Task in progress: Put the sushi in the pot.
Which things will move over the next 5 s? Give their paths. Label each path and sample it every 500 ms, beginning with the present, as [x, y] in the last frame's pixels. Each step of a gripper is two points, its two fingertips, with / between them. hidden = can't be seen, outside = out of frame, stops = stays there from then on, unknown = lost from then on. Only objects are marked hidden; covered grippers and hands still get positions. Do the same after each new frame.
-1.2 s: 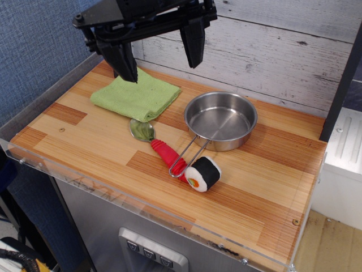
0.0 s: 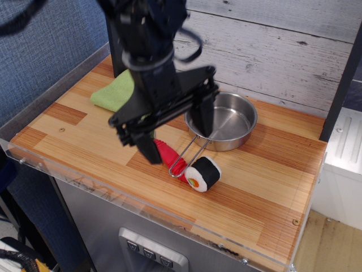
sushi roll: [203, 174] [204, 172] [206, 170] [206, 173] [204, 178] [211, 177] [223, 143] [221, 94] [216, 84] [217, 104] [217, 114]
black robot gripper: [157, 163]/[206, 136] [170, 175]/[214, 148] [184, 187]/[222, 160] [194, 195]/[227, 173] [199, 200]/[225, 184] [206, 197]/[230, 185] [214, 164]/[244, 154] [212, 114]/[240, 106] [208, 103]/[233, 94] [210, 121]/[232, 113] [207, 130]/[235, 122]

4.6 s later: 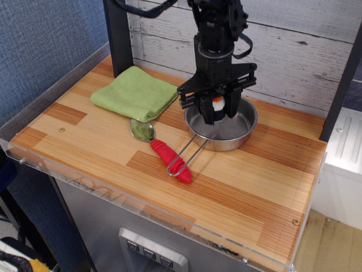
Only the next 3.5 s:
sushi roll: [217, 108] [216, 116] [215, 124] stops
black robot gripper: [210, 125]/[232, 117] [206, 131]/[236, 123] [203, 138]/[240, 129] [202, 138]/[241, 130] [202, 113]/[243, 100] [200, 74]/[246, 58] [200, 63]/[248, 46] [200, 61]/[248, 44]

